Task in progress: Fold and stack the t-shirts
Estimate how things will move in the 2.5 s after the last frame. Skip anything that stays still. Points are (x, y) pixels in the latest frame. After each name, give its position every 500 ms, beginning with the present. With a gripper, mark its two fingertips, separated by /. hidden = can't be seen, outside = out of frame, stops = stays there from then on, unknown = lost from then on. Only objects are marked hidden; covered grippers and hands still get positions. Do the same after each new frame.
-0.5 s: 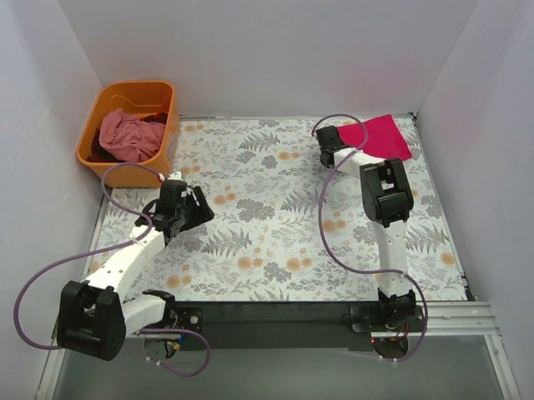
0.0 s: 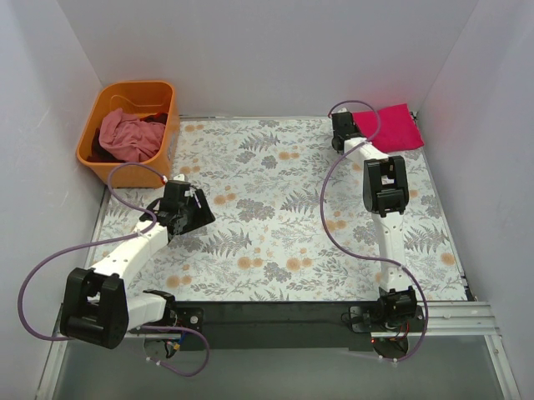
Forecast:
robot's left gripper: (197, 225)/(214, 217) (197, 225)/(214, 218) (197, 225)/(214, 217) (192, 215)/(212, 206) (172, 200)/(194, 187) (142, 212)/(166, 195)
robot's right gripper: (366, 146)/(366, 146) (363, 144)/(363, 144) (357, 144)/(364, 138) (325, 137)/(345, 124) (363, 177)/(396, 173) (391, 201)/(426, 203)

